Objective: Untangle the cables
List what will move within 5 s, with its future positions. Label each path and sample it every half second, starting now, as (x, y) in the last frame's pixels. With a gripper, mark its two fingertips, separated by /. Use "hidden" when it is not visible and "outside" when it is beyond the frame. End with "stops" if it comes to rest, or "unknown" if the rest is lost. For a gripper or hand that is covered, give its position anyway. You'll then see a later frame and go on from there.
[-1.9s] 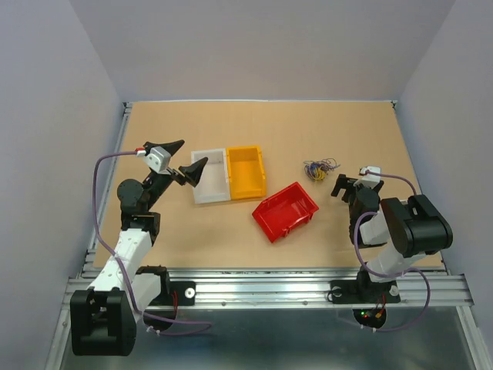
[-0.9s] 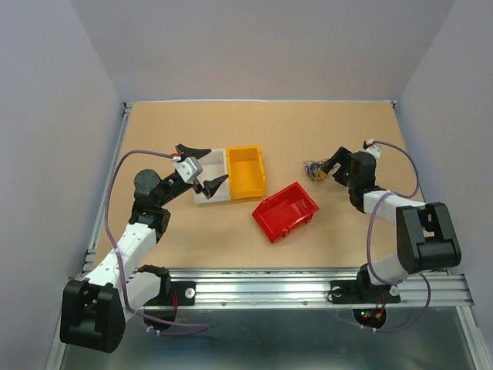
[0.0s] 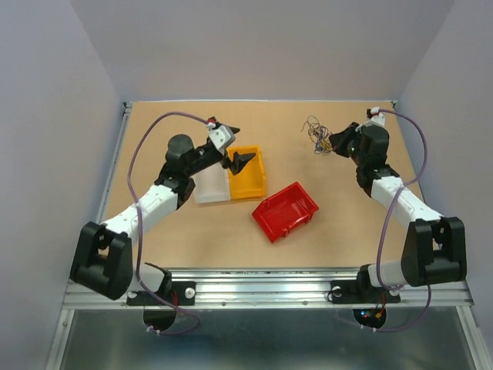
blue cable: (317, 134) (290, 139) (280, 152) (281, 151) (275, 149) (277, 148) (274, 147) (263, 143) (265, 147) (267, 148) (262, 143)
blue cable: (318, 136) (292, 141) (283, 153) (283, 152) (277, 151) (279, 149) (276, 148) (265, 145) (268, 148) (270, 149) (266, 145)
dark brown cable: (317, 134) (292, 140) (283, 153) (282, 150) (275, 147) (276, 147) (273, 147) (263, 144) stops
purple cable: (319, 138) (293, 142) (283, 154) (283, 152) (276, 149) (278, 148) (274, 147) (264, 144) (266, 147) (269, 149) (266, 145)
yellow cable: (324, 142) (300, 143) (289, 154) (289, 153) (284, 154) (287, 150) (284, 150) (273, 146) (275, 150) (281, 153) (287, 152)
robot's left gripper: (239, 128)/(255, 151) (260, 124)/(274, 141) (264, 134)/(277, 152) (276, 149)/(276, 149) (269, 137)/(269, 137) (267, 135)/(267, 136) (268, 136)/(268, 136) (256, 135)/(257, 135) (256, 133)/(256, 133) (262, 139)/(263, 139) (263, 140)/(263, 140)
robot's right gripper: (329, 136)/(329, 136) (309, 129)/(309, 129) (289, 145)/(289, 145) (294, 141)/(294, 141) (316, 142)/(331, 146) (293, 152)/(307, 148) (283, 161)/(289, 157) (315, 149)/(315, 149) (309, 145)/(324, 148) (280, 161)/(290, 152) (284, 155)/(284, 155)

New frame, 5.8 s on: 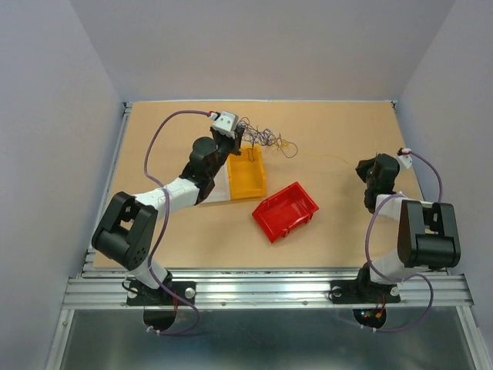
blue cable: (255, 135) (261, 142) (267, 148) (279, 146) (294, 145) (304, 149) (319, 148) (307, 149) (294, 151) (286, 156) (279, 159)
blue cable: (261, 137) (266, 146) (270, 154) (288, 150) (309, 146) (321, 151) (323, 150) (311, 148) (300, 143) (295, 146) (284, 159)
dark brown cable: (266, 139) (267, 147) (268, 155) (281, 152) (298, 147) (309, 152) (319, 145) (302, 139) (291, 133) (282, 139) (277, 150)
purple cable: (263, 138) (267, 148) (270, 156) (285, 153) (304, 149) (315, 154) (322, 149) (307, 148) (294, 147) (285, 153) (279, 160)
yellow cable: (297, 150) (285, 158) (274, 165) (286, 162) (300, 158) (310, 161) (325, 165) (306, 156) (289, 149) (278, 153) (270, 165)
robot's left gripper: (243, 127)/(243, 127) (256, 134)/(256, 134) (261, 137)/(261, 137) (262, 139)/(263, 139) (252, 132)/(252, 132) (243, 126)/(260, 134) (260, 122)/(277, 137) (283, 120)/(296, 142) (270, 127)/(284, 146) (279, 141)/(279, 141) (273, 146)/(273, 146)
robot's right gripper: (362, 161)/(362, 161) (310, 152)/(322, 149) (278, 162)/(288, 150) (276, 153)/(276, 153) (342, 135)/(342, 135) (376, 157)/(376, 157) (350, 134)/(350, 134) (305, 104)/(305, 104) (290, 99)/(290, 99) (284, 111)/(293, 110) (282, 146)/(293, 142)

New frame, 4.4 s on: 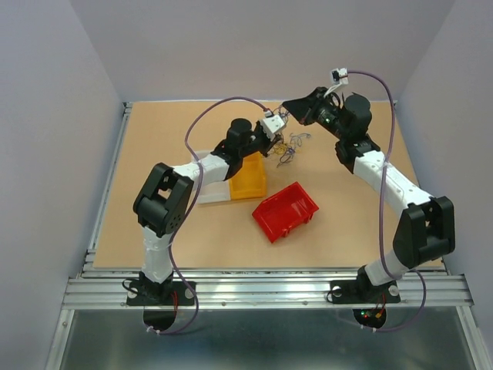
blue cable: (287, 154) (283, 160) (273, 150) (269, 106) (257, 55) (229, 128) (218, 164) (216, 182) (214, 182) (209, 183) (207, 185)
blue cable: (297, 141) (289, 159) (279, 158) (288, 151) (301, 144) (299, 144) (299, 144) (299, 144) (299, 144) (299, 144) hidden
dark brown cable: (283, 135) (279, 150) (274, 150) (274, 152) (276, 156) stops
purple cable: (286, 150) (283, 160) (276, 160) (279, 162) (281, 166) (281, 166) (281, 166) (281, 166) (281, 167) (280, 168) (280, 172)
yellow cable: (280, 149) (272, 166) (268, 162) (269, 163) (270, 166) (270, 166) (270, 166) (270, 166) (269, 167) stops
robot's left gripper: (280, 137)/(280, 137) (271, 149)/(271, 149) (272, 135)/(272, 135) (266, 81)/(266, 81) (246, 39)/(246, 39) (215, 117)/(215, 117) (206, 165)/(206, 165) (207, 182)/(207, 182) (206, 179)/(208, 181) (199, 166)/(208, 172) (195, 159)/(206, 166)
robot's right gripper: (284, 103)/(284, 103) (283, 140)/(296, 138) (266, 160)/(278, 153) (285, 139)/(286, 139) (313, 137)/(313, 137) (311, 136)/(314, 137) (305, 141)/(309, 142) (300, 143)/(304, 143) (296, 144)/(299, 144) (284, 149)/(292, 148) (257, 162)/(261, 160)

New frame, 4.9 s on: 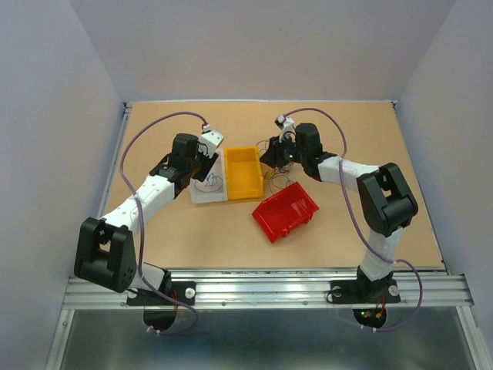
blue cable: (209, 183) (195, 193) stops
dark brown cable: (275, 158) (273, 160) (273, 160) (271, 160) (267, 150) (263, 141) (263, 138) (265, 146) (265, 149) (262, 146) (259, 142)
purple cable: (280, 171) (277, 174) (277, 174) (275, 173) (271, 161) (267, 148) (266, 147) (268, 154) (268, 159) (266, 164) (265, 169)
yellow cable: (268, 170) (267, 171) (267, 171) (265, 168) (262, 149) (259, 129) (259, 124) (262, 132) (262, 140) (259, 148) (256, 156)
white bin: (208, 176) (193, 187) stops
yellow bin: (243, 173) (230, 180) stops
robot's left gripper: (195, 161)/(206, 169) (211, 124)/(222, 132) (207, 136)/(229, 148) (200, 123)/(225, 132) (203, 122)/(228, 134) (226, 132)/(244, 152) (239, 127)/(255, 142) (252, 140)/(264, 155) (262, 147)/(262, 147) (263, 149)/(263, 149) (264, 117)/(264, 117)
robot's right gripper: (259, 160)/(263, 157) (241, 169)/(245, 164) (256, 156)/(270, 149) (269, 165)/(282, 161) (274, 168)/(274, 168) (264, 138)/(264, 138) (268, 131)/(268, 131) (269, 136)/(269, 136) (278, 135)/(280, 135) (293, 141)/(312, 141) (261, 162)/(274, 150)

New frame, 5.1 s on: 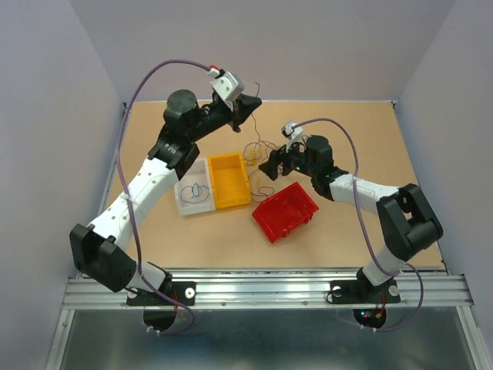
dark brown cable: (258, 142) (250, 125) (247, 128) (246, 134) (248, 139) (248, 142) (255, 146) (260, 150) (258, 153) (251, 163) (252, 163)
purple cable: (264, 170) (261, 160) (259, 161) (257, 165) (259, 170) (260, 173) (262, 174) (263, 174) (267, 172) stops
robot's left gripper: (261, 99)/(261, 99) (239, 57)/(239, 57) (240, 61)/(240, 61) (247, 72)/(247, 72) (246, 96)/(246, 96) (239, 98)/(239, 98) (220, 86)/(220, 86) (261, 133)/(261, 133) (260, 127)/(262, 131) (260, 129)/(266, 139) (265, 138)/(267, 140)
robot's right gripper: (258, 166)/(272, 154) (253, 157)/(262, 151) (252, 153)/(264, 144) (252, 147)/(252, 147) (248, 150)/(264, 134) (245, 160)/(253, 150) (249, 154)/(249, 154) (258, 151)/(258, 151) (266, 148)/(266, 148) stops

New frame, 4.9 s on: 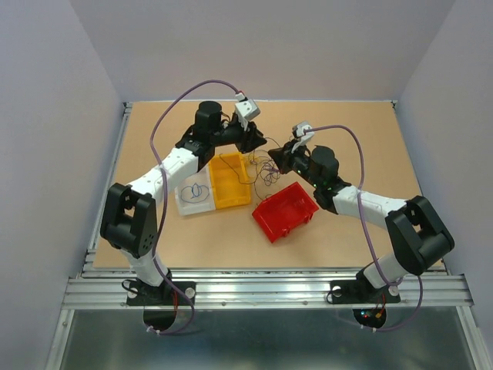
dark brown cable: (252, 163) (253, 163) (246, 142) (242, 147) (242, 147) (242, 145) (242, 143) (245, 134) (246, 123) (252, 93) (240, 129)
purple cable: (268, 173) (268, 173) (269, 173) (271, 173) (271, 174) (272, 174) (272, 175) (266, 168) (263, 161) (267, 172) (271, 171)
robot's left gripper: (264, 136)/(267, 141) (268, 142)/(268, 142) (241, 117)/(241, 117) (235, 117)/(235, 117) (235, 119)/(235, 119) (236, 120)/(236, 120) (235, 118)/(235, 118) (234, 115)/(234, 115) (240, 104)/(240, 104) (241, 71)/(241, 71) (234, 126)/(234, 126)
robot's right gripper: (269, 151)/(269, 151) (269, 150)/(269, 150) (280, 145)/(285, 145) (290, 146)/(300, 146) (266, 153)/(281, 147) (247, 170)/(255, 158) (247, 165)/(247, 165) (258, 117)/(258, 117) (250, 76)/(250, 76) (253, 37)/(253, 37) (241, 70)/(241, 70)

